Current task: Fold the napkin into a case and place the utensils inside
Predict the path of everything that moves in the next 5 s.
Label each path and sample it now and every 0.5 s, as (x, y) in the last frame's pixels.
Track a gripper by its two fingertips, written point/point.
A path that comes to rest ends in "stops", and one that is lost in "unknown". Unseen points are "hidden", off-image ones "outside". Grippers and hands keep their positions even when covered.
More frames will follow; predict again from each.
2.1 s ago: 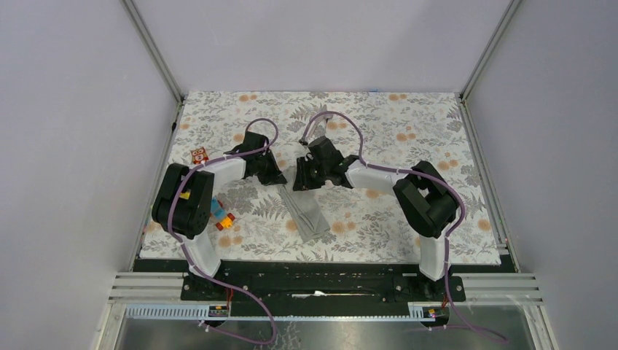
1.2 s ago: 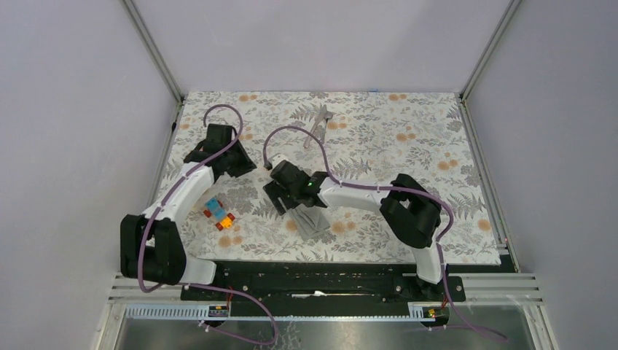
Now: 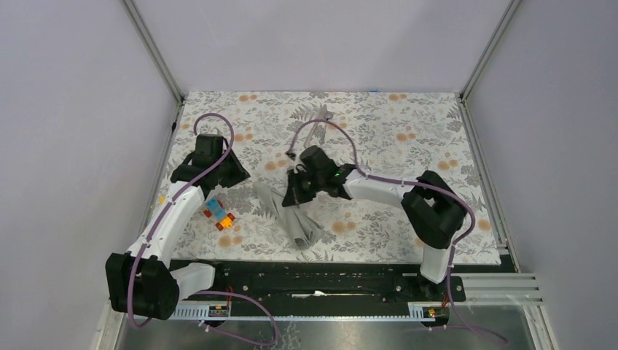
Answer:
grey cloth napkin: (289, 215) (307, 213) (322, 204) (322, 204) (328, 202) (352, 202) (363, 216) (363, 216) (371, 208) stops
robot's left gripper: (245, 177)/(249, 175) (259, 179)/(263, 177) (305, 178)/(306, 177) (305, 180)/(306, 180) (300, 180)/(305, 177) (319, 210)/(326, 207) (333, 209)/(347, 207) (330, 218)/(341, 218) (339, 225)/(351, 224) (350, 235)/(355, 235) (345, 239)/(355, 238)
robot's right gripper: (284, 205)/(284, 205) (307, 205)/(307, 205) (324, 189)/(333, 188) (345, 221)/(349, 221) (331, 222)/(339, 222) (380, 189)/(398, 195) (384, 203)/(403, 211) (384, 208)/(395, 216) (385, 168)/(403, 176) (357, 171)/(365, 183) (356, 176)/(372, 184)

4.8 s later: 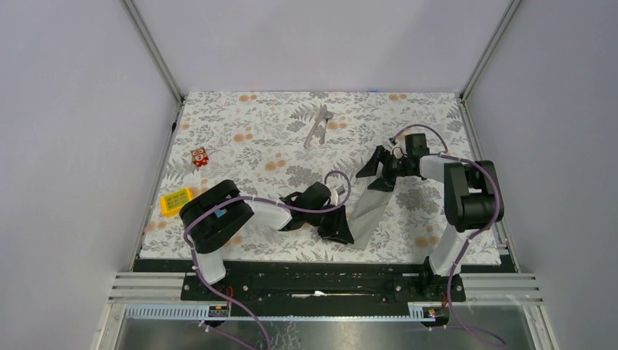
grey cloth napkin: (368, 213) (369, 210) (370, 208) (379, 199) (407, 178) (400, 170) (406, 169) stops
metal spoon: (325, 127) (325, 127) (325, 127) (325, 127) (325, 127) (325, 127) (325, 127) (325, 127) (325, 127) (329, 134) (340, 155)
robot's left gripper: (347, 242)/(354, 241) (334, 216)/(347, 217) (304, 206)/(318, 207) (302, 207)/(316, 208) (303, 205)/(318, 206) (302, 204)/(317, 205) (300, 202)/(315, 203) (291, 195)/(307, 194) (287, 189)/(303, 186) stops
robot's right gripper: (356, 176)/(367, 187) (348, 209)/(372, 214) (347, 250)/(371, 252) (364, 233)/(385, 237) (397, 199)/(419, 206) (355, 191)/(371, 193) (388, 189)/(406, 194) (335, 134)/(358, 138) (323, 128)/(338, 131) (323, 126)/(330, 126) (331, 143)/(331, 143)

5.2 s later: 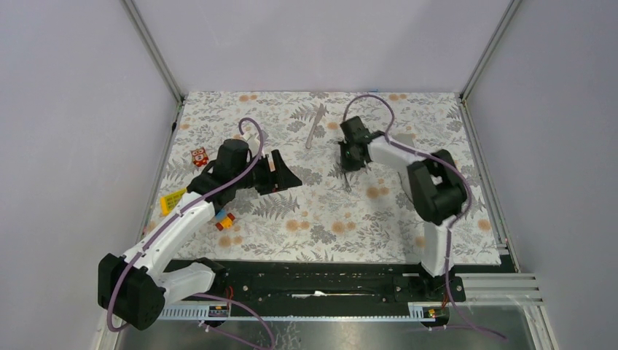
metal spoon: (345, 165) (332, 171) (315, 169) (308, 166) (302, 164) (296, 167) (290, 175) (292, 176) (292, 176) (292, 176) (334, 167)
robot's left gripper: (288, 187)/(301, 182) (304, 187)/(310, 181) (304, 156)/(302, 160) (302, 145)/(300, 147) (294, 135)/(294, 135) (278, 151)/(278, 151) (277, 152)/(277, 152) (277, 155)/(277, 155) (277, 155)/(277, 155) (277, 155)/(277, 155) (271, 157)/(286, 158)
robot's right gripper: (344, 171)/(344, 171) (331, 169)/(331, 169) (314, 167)/(314, 167) (311, 172)/(311, 172) (310, 152)/(318, 152) (284, 178)/(291, 174) (280, 180)/(290, 174) (284, 174)/(290, 170) (285, 173)/(290, 170) (285, 171)/(288, 169) (328, 163)/(328, 163)

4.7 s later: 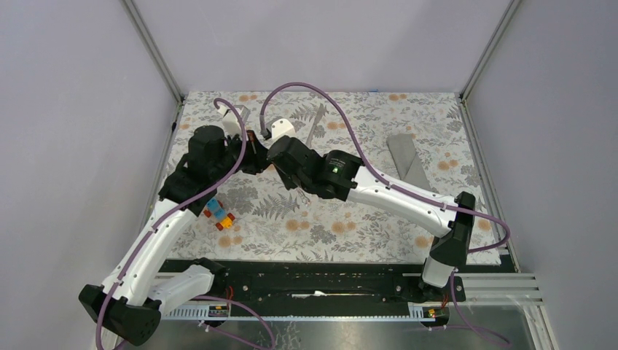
metal spoon: (291, 175) (372, 159) (405, 148) (406, 147) (407, 152) (408, 155) (409, 158) (410, 161) stops
robot's left gripper: (278, 155)/(278, 155) (273, 158)/(288, 160) (278, 165)/(293, 168) (278, 166)/(293, 169) (278, 167)/(293, 169) (279, 167)/(294, 170) (279, 169)/(294, 171) (279, 169)/(294, 172) (280, 171)/(295, 174) (282, 177)/(296, 178) (281, 177)/(295, 178)
robot's right gripper: (286, 170)/(286, 170) (391, 150)/(391, 150) (399, 134)/(399, 134) (398, 135)/(398, 135) (401, 140)/(401, 140) (403, 143)/(403, 143) (406, 153)/(406, 153) (411, 158)/(411, 158) (405, 152)/(416, 151) (328, 129)/(349, 135) (302, 140)/(325, 141)

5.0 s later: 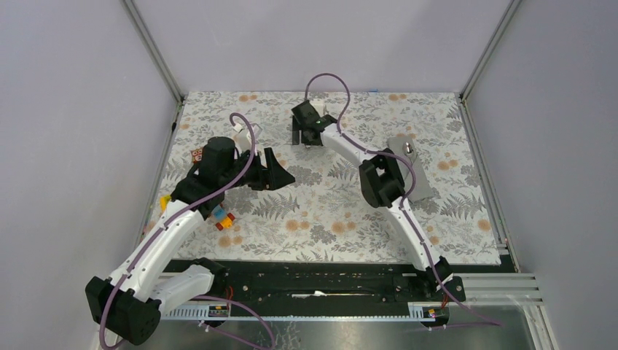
metal table knife: (315, 127) (321, 140) (338, 179) (355, 218) (353, 217) (353, 215) (355, 210) (384, 150) (396, 146) (401, 160) (403, 166)
robot's right gripper: (300, 142)/(322, 141) (309, 142)/(315, 141) (336, 184)/(339, 183) (344, 222)/(362, 217) (344, 215)/(355, 213) (350, 215)/(354, 214) (354, 207)/(354, 207) (384, 148)/(384, 148) (396, 144)/(396, 144) (401, 158)/(401, 158) (405, 166)/(405, 166)

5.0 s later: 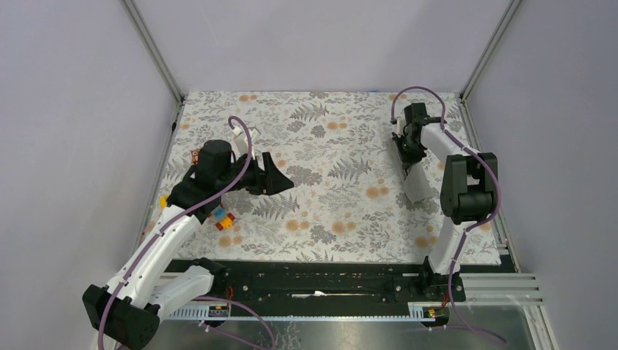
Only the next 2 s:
robot's left gripper: (280, 182)/(293, 183) (280, 182)/(294, 183) (280, 182)/(294, 183) (275, 168)/(290, 169) (216, 114)/(242, 112)
robot's right gripper: (405, 167)/(405, 167) (408, 173)/(408, 173) (401, 174)/(411, 171) (396, 151)/(426, 148) (460, 151)/(495, 154)

